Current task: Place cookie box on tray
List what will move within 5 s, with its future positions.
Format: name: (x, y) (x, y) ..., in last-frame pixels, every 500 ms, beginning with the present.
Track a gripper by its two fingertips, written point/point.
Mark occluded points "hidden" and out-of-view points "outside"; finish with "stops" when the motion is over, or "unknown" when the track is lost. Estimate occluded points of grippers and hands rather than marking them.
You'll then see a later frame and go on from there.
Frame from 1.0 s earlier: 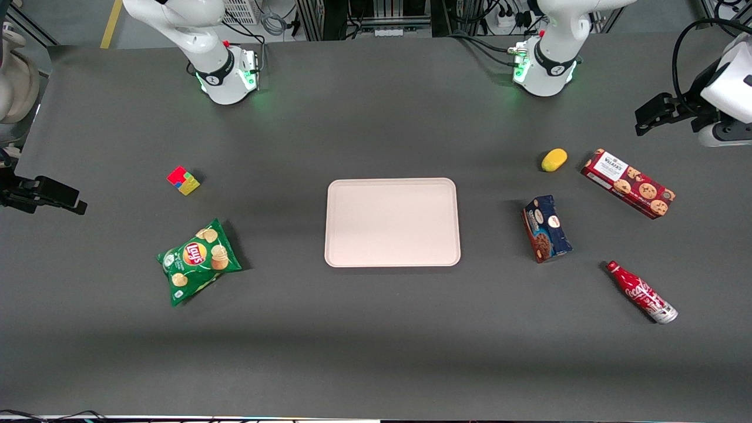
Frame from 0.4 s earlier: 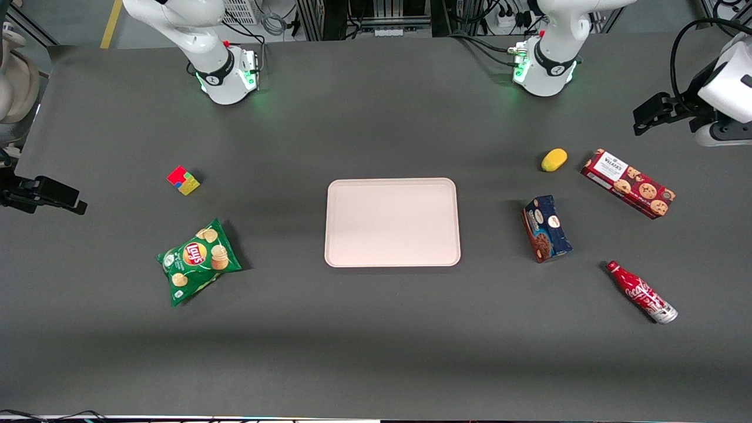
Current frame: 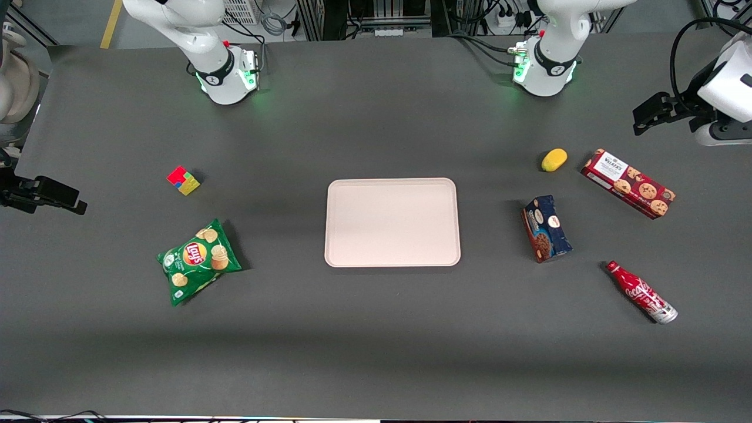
blue cookie box: (546, 228) (546, 228) (546, 228) (546, 228) (546, 228) (548, 229) (534, 222) (487, 204) (437, 211) (444, 220) (444, 220)
right gripper: (636, 133)/(635, 115) (635, 130)/(633, 113) (615, 155)/(612, 141) (565, 239)/(563, 230) (542, 243)/(539, 233) (544, 238)/(555, 230) (529, 226)/(542, 220) (481, 204)/(497, 200) (428, 214)/(445, 214) (439, 221)/(454, 221) (453, 213)/(464, 207)

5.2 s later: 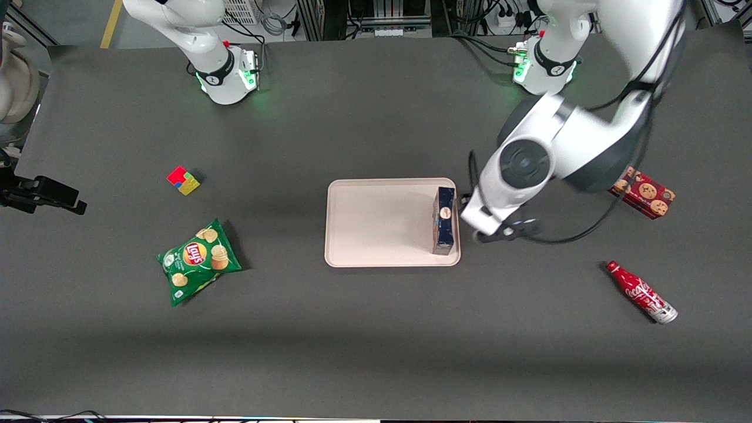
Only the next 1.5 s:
right gripper: (458, 209)/(468, 202) (584, 148)/(580, 135) (635, 143)/(631, 127) (626, 139)/(624, 121)

